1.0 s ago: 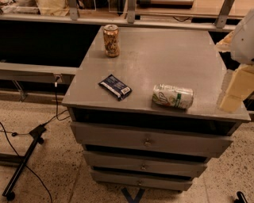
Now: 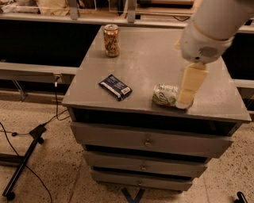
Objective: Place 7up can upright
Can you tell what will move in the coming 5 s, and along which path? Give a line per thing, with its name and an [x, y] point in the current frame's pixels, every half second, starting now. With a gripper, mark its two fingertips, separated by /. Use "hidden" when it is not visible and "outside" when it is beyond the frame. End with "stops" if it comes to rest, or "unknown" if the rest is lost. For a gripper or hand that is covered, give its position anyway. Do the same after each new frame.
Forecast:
white and green 7up can: [173, 97] [173, 97] [173, 97] [173, 97] [173, 97] [173, 97] [173, 97] [174, 96] [172, 92] [172, 89] [177, 83]
robot gripper with cream fingers: [182, 106]/[176, 46] [160, 104]/[159, 49] [158, 103]/[159, 51] [155, 102]/[158, 53] [151, 103]/[156, 57] [151, 105]/[156, 61] [152, 107]/[160, 65] [154, 104]/[160, 77] [154, 100]/[158, 80] [154, 96]/[158, 76] [160, 88]/[161, 69]

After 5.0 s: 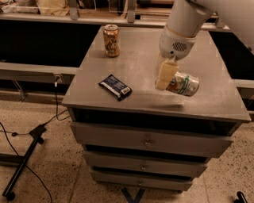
white and green 7up can: [177, 83] [175, 82] [178, 77] [184, 67] [189, 58] [188, 58] [182, 66] [182, 71] [188, 76] [193, 76] [193, 76]
robot gripper with cream fingers: [160, 88]/[161, 69] [157, 87]/[159, 68] [161, 80]/[162, 61] [169, 66]/[167, 50] [177, 54]/[176, 39] [180, 49]/[181, 36] [177, 56]/[178, 44] [179, 62]/[181, 49] [185, 68]/[189, 54] [189, 71]/[194, 55] [190, 79]/[200, 49]

